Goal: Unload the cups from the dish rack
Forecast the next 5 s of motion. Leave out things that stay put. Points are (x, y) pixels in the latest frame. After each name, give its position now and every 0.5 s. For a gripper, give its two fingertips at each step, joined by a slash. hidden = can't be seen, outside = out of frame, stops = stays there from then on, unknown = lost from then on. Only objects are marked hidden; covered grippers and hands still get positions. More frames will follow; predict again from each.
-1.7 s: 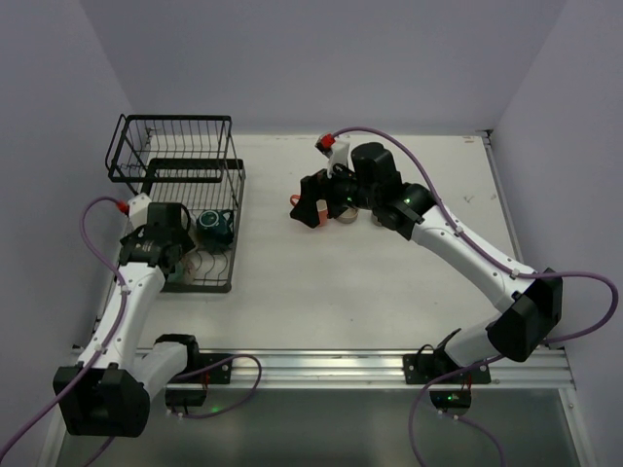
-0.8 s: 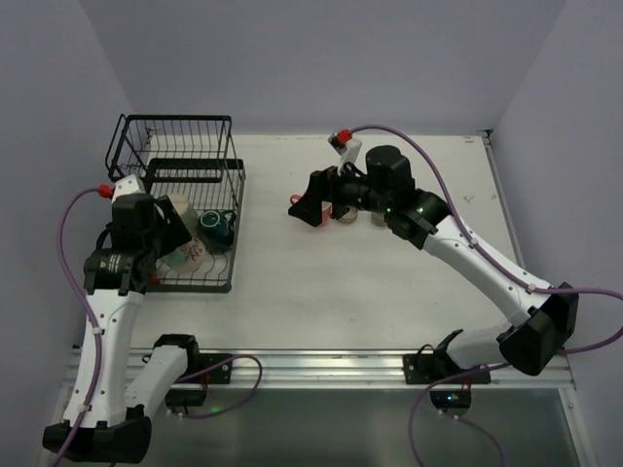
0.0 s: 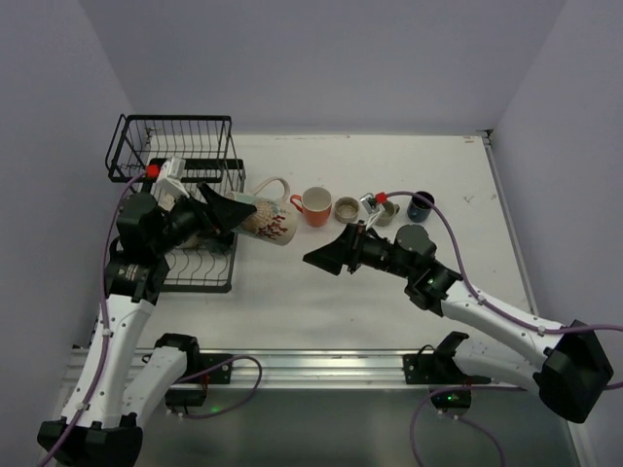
tall cream mug with coral pattern and green base: (263, 216) (287, 224) (306, 232) (327, 246) (382, 243) (424, 238) (451, 228) (457, 213) (462, 204) stops
robot's left gripper: (238, 210)/(254, 206) (279, 221)/(287, 223) (286, 224)/(294, 229) (273, 231)/(292, 241) (229, 232)/(260, 242) (226, 235)/(257, 246) (224, 235)/(255, 245) (225, 235)/(256, 245) (216, 235)/(249, 241) (196, 239)/(231, 231) (199, 238)/(232, 226)
robot's right gripper: (305, 257)/(316, 252) (302, 248)/(307, 241) (306, 243)/(306, 241) (324, 254)/(326, 253) (374, 233)/(377, 233) (416, 229)/(420, 230) (440, 214)/(443, 215) (451, 196)/(454, 197) (441, 187)/(462, 196) (432, 172)/(459, 187) (407, 189)/(431, 200)

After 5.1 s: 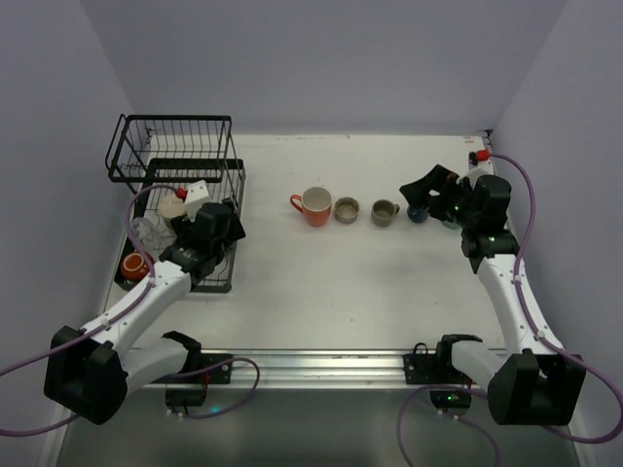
dark teal mug: hidden hidden hidden hidden (213, 241) (208, 247) (215, 244) (243, 241) (270, 236) (277, 234) (306, 234)
robot's left gripper: (200, 235)/(232, 222) (199, 232)/(231, 219) (198, 229)/(228, 218) (198, 228)/(225, 218) (192, 243)/(220, 232) (182, 248)/(210, 235) (179, 240)/(208, 227) (221, 233)/(244, 224) (246, 231)/(263, 225) (260, 230)/(271, 225) (262, 233)/(274, 232)
robot's right gripper: (402, 187)/(426, 197) (389, 191)/(413, 198) (386, 192)/(410, 198) (386, 192)/(410, 197) (381, 194)/(404, 198) (344, 214)/(365, 212) (291, 241)/(308, 234) (286, 246)/(298, 246) (284, 245)/(289, 246) (280, 239)/(281, 238) (285, 244)/(285, 243)

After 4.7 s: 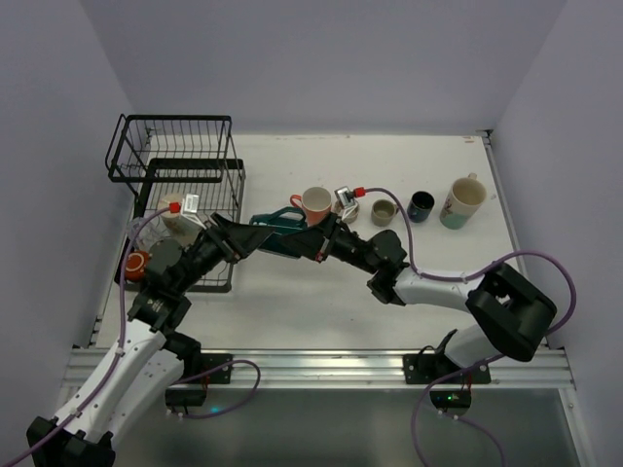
dark teal mug: (279, 233) (331, 235) (382, 237) (411, 242) stops
robot's left gripper: (264, 232)/(273, 227) (256, 231)/(273, 237) (230, 228)/(259, 236) (227, 240)/(257, 248) (224, 238)/(255, 246) (210, 236)/(242, 238) (170, 225)/(206, 212) (159, 228)/(192, 211) (157, 221)/(189, 206) (160, 211)/(192, 198) (161, 214)/(192, 200)
robot's right gripper: (278, 240)/(278, 239) (302, 235)/(302, 234) (350, 219)/(353, 219) (398, 240)/(401, 240) (396, 240)/(399, 241) (386, 234)/(408, 237) (377, 222)/(407, 222) (368, 234)/(395, 229) (363, 238)/(389, 232) (360, 241)/(385, 233) (358, 243)/(383, 235)

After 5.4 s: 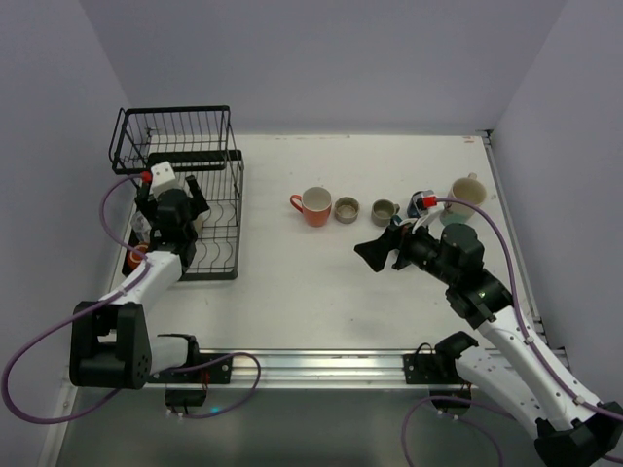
tall cream mug with blue picture: (184, 213) (184, 214) (187, 219) (197, 226) (197, 222) (209, 218) (228, 218) (245, 219) (263, 226) (282, 236) (329, 239)
robot's left gripper: (159, 206)/(191, 192) (161, 203)/(191, 192) (165, 211)/(191, 200) (172, 219)/(199, 207) (170, 222)/(197, 209) (182, 213)/(207, 202) (204, 212)/(223, 204) (220, 213)/(231, 205) (227, 218)/(233, 213) (216, 221)/(239, 224) (187, 222)/(221, 223)
robot's right gripper: (356, 246)/(380, 237) (355, 248)/(379, 237) (355, 248)/(378, 237) (333, 254)/(353, 243) (282, 252)/(300, 247) (257, 234)/(274, 239) (243, 227)/(256, 230) (253, 230)/(256, 228) (263, 232)/(263, 232) (285, 240)/(285, 240) (333, 236)/(335, 236)

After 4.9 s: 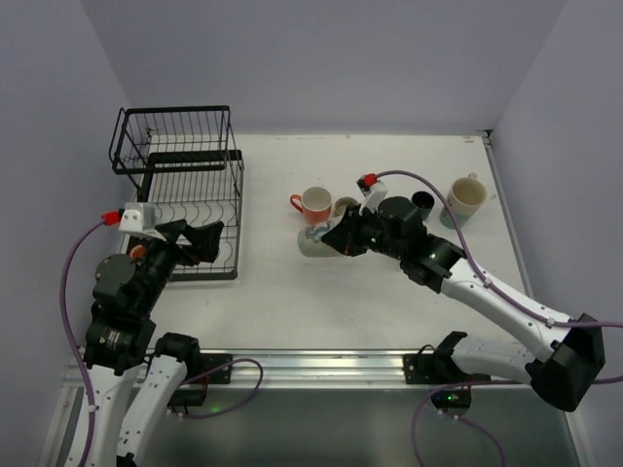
tall cream mug with blue picture: (323, 238) (357, 240) stops
clear glass tumbler: hidden (146, 227) (146, 227) hidden hidden hidden hidden hidden (168, 204) (226, 220) (268, 232)
robot's left gripper: (188, 220)/(221, 221) (191, 233)/(225, 233) (192, 233)/(225, 233) (182, 229)/(217, 221) (155, 236)/(187, 216) (138, 234)/(167, 215) (127, 231)/(157, 213) (134, 226)/(155, 214) (143, 203)/(164, 190) (209, 213)/(223, 211) (255, 227)/(260, 230)
robot's right gripper: (323, 237)/(325, 237) (348, 238)/(350, 237) (341, 244)/(343, 243) (324, 237)/(355, 225) (330, 240)/(359, 227) (328, 241)/(356, 226) (326, 242)/(354, 227) (324, 245)/(351, 229) (322, 244)/(347, 230) (296, 246)/(312, 235) (267, 245)/(274, 239)

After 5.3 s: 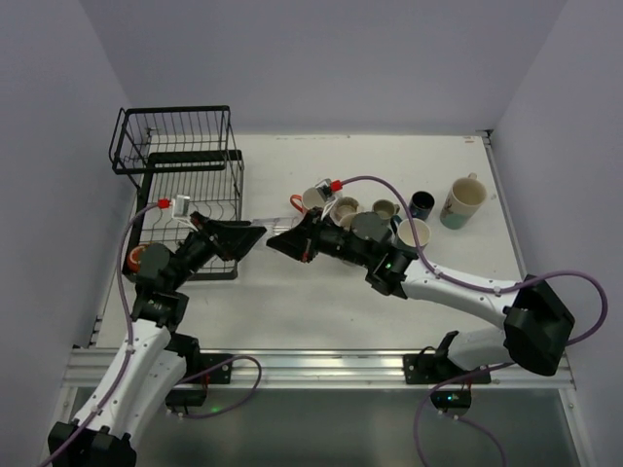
clear glass tumbler: (274, 231) hidden hidden hidden hidden (300, 247) (300, 247) (300, 247) (300, 247) hidden hidden
small dark orange cup: (144, 259) hidden hidden hidden hidden hidden (147, 260) (151, 254) (168, 233) (227, 223) (260, 218)
robot's left gripper: (250, 222)/(263, 226) (181, 216)/(215, 209) (156, 233)/(190, 217) (148, 240)/(181, 219) (140, 261)/(168, 236) (135, 266)/(162, 243) (131, 270)/(157, 247) (133, 265)/(156, 246) (150, 234)/(171, 214) (222, 213)/(236, 205) (263, 219)/(268, 218)
robot's right gripper: (268, 242)/(269, 242) (270, 231)/(272, 230) (291, 258)/(292, 257) (277, 268)/(302, 250) (290, 274)/(314, 253) (295, 285)/(316, 263) (294, 286)/(316, 263) (294, 285)/(316, 263) (287, 273)/(309, 254) (269, 247)/(290, 236) (271, 244)/(288, 233)

